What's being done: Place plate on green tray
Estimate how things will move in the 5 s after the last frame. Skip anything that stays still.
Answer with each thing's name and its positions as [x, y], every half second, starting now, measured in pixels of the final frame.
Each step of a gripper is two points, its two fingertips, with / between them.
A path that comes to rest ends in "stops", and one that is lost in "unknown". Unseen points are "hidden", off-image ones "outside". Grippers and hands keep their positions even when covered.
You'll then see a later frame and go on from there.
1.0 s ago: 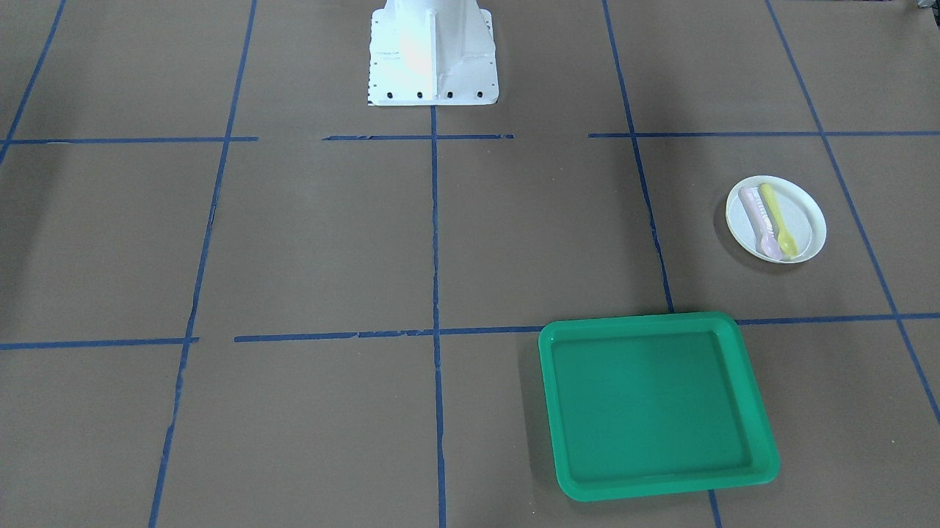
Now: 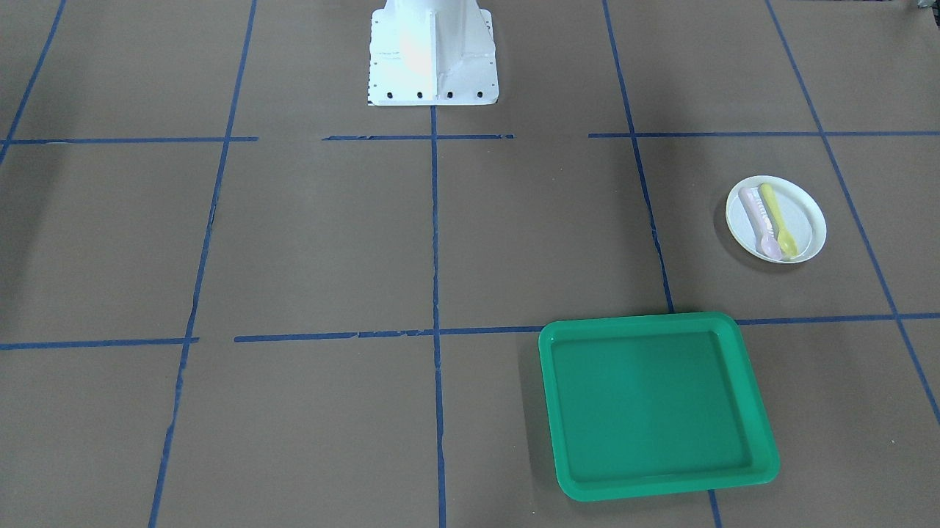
white plate: [775, 220] [775, 220] [775, 220] [775, 220] [775, 220] [775, 220] [763, 210] [750, 200] [747, 220] [706, 302] [665, 384]
pink spoon: [761, 221] [761, 221] [761, 221] [761, 221] [761, 221] [761, 221] [748, 212] [733, 201] [731, 222] [689, 305] [647, 388]
yellow spoon: [778, 220] [778, 220] [778, 220] [778, 220] [778, 220] [778, 220] [766, 212] [752, 203] [751, 223] [710, 304] [669, 386]
black gripper: outside outside [880, 211]/[883, 218] [838, 216]/[842, 224] [825, 213]/[828, 220] [812, 210]/[815, 217] [802, 202]/[805, 209] [792, 194]/[795, 201] [790, 212]/[793, 219] [752, 288]/[756, 296] [714, 364]/[719, 373]

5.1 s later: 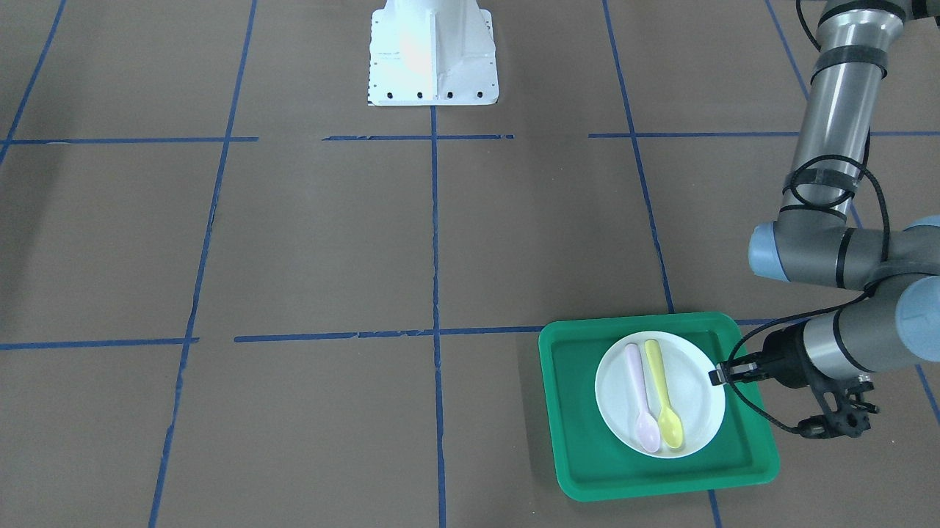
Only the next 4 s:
white plate: [660, 395] [650, 396] [640, 397] stops
pink spoon: [642, 399] [631, 400] [621, 402] stops
yellow spoon: [664, 396] [653, 397] [642, 397] stops
black gripper: [709, 374]/[714, 383] [724, 358]/[730, 367] [739, 341]/[745, 351] outside outside outside outside outside outside

